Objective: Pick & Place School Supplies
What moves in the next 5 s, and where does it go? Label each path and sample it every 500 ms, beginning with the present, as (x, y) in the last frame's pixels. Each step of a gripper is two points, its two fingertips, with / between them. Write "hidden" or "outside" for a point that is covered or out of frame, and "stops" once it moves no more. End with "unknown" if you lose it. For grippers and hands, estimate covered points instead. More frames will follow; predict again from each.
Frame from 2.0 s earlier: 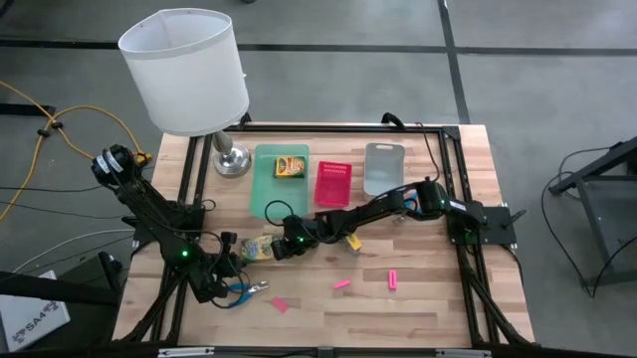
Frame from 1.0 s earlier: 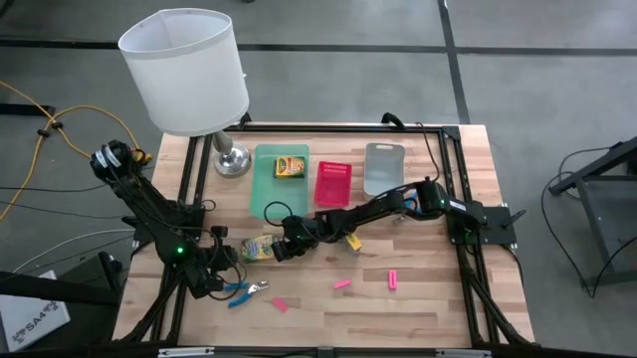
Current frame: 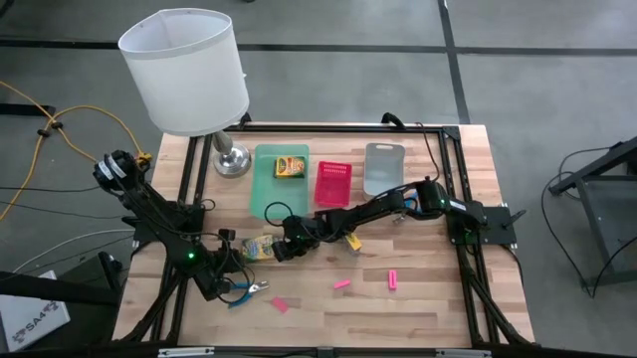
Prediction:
robot's right gripper: (281, 258)/(286, 257) (283, 257)/(287, 255) (281, 253)/(286, 252) (284, 250)/(286, 249) (284, 248)/(286, 248) (285, 247)/(286, 246) (285, 246)/(286, 246) (282, 246)/(284, 246) (282, 244)/(283, 243) (282, 243)/(282, 243) (279, 241)/(279, 240)

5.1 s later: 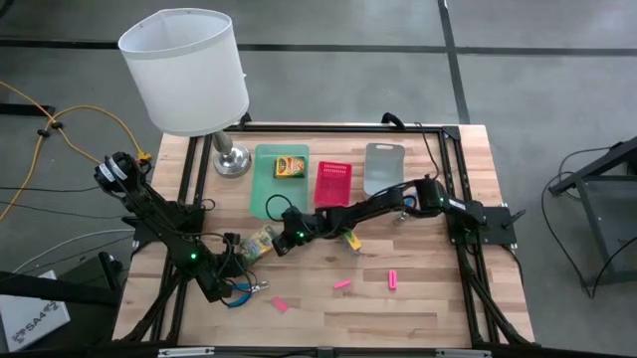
robot's left gripper: (246, 265)/(246, 265) (247, 266)/(247, 266) (248, 268)/(248, 268) (250, 269)/(250, 269) (251, 268)/(251, 268) (250, 271)/(250, 271) (249, 271)/(249, 271) (247, 267)/(247, 269) (241, 255)/(241, 259) (241, 245)/(241, 249) (242, 240)/(240, 250)

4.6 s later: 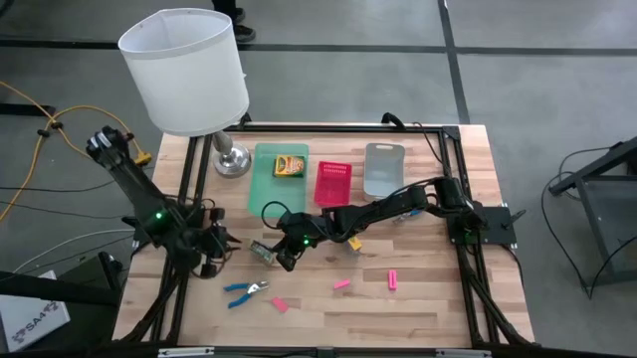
crayon box with blue label: (263, 253) (263, 253) (264, 254) (264, 255) (264, 257) (265, 257) (265, 257) (265, 257) (272, 246) (280, 222) (281, 194)
robot's left gripper: (241, 242)/(240, 247) (242, 239)/(239, 251) (246, 236)/(243, 253) (253, 236)/(247, 252) (260, 244)/(254, 259) (259, 251)/(255, 259) (258, 252)/(255, 259) (259, 252)/(256, 258) (263, 244)/(261, 250) (275, 219)/(276, 226) (272, 191)/(275, 195)
robot's right gripper: (273, 250)/(273, 250) (274, 251)/(274, 251) (273, 251)/(273, 251) (273, 252)/(273, 252) (272, 253)/(272, 253) (272, 253)/(272, 253) (272, 256)/(273, 253) (272, 256)/(275, 249) (280, 249)/(282, 243) (298, 239)/(301, 230) (302, 245)/(306, 235)

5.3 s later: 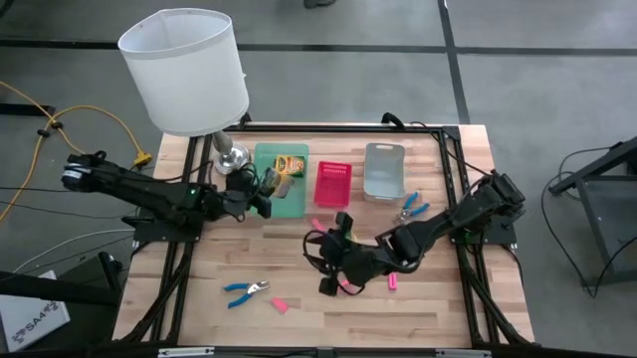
crayon box with blue label: (279, 184) (282, 182) (287, 183) (291, 184) (297, 186) (297, 187) (297, 187) (296, 190) (293, 190) stops
robot's left gripper: (269, 184)/(273, 187) (274, 185)/(279, 186) (281, 183)/(286, 183) (282, 184)/(286, 183) (289, 191)/(294, 190) (286, 189)/(295, 190) (284, 190)/(293, 190) (285, 197)/(293, 197) (283, 198)/(291, 198) (272, 195)/(281, 195) (270, 192)/(279, 192)
robot's right gripper: (304, 253)/(307, 242) (306, 271)/(308, 259) (312, 291)/(313, 278) (314, 295)/(316, 282) stops

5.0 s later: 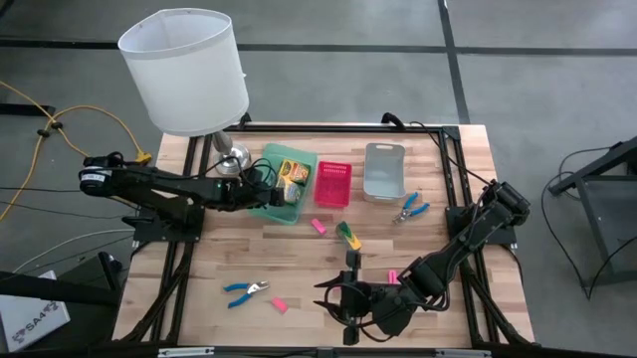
robot's left gripper: (270, 192)/(279, 192) (272, 191)/(281, 192) (271, 194)/(280, 196) (270, 190)/(279, 193) (266, 190)/(280, 195) (269, 189)/(283, 194) (284, 189)/(294, 201) (286, 210)/(288, 228) (282, 234)/(279, 254) (277, 237)/(273, 258) (276, 237)/(273, 258)
robot's right gripper: (315, 300)/(316, 287) (315, 302)/(315, 289) (315, 302)/(315, 288) (315, 302)/(315, 289) (315, 303)/(316, 290) (315, 303)/(315, 290) (316, 299)/(317, 287) (314, 289)/(315, 277) (321, 263)/(324, 253) (335, 251)/(340, 243) (341, 253)/(347, 245)

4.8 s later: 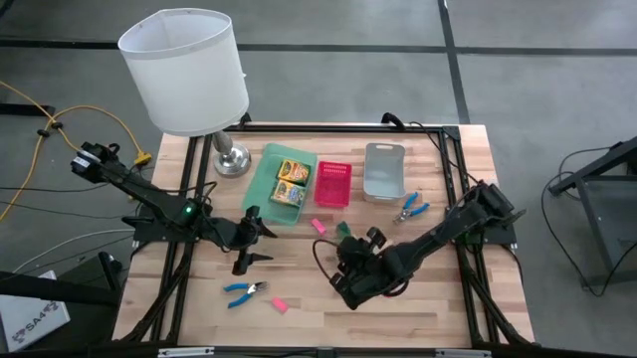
robot's right gripper: (340, 254)/(346, 246) (349, 254)/(354, 249) (360, 255)/(364, 252) (362, 256)/(364, 254) (354, 260)/(365, 250) (356, 259)/(369, 249) (352, 259)/(365, 248) (349, 249)/(362, 239) (348, 248)/(358, 240) stops

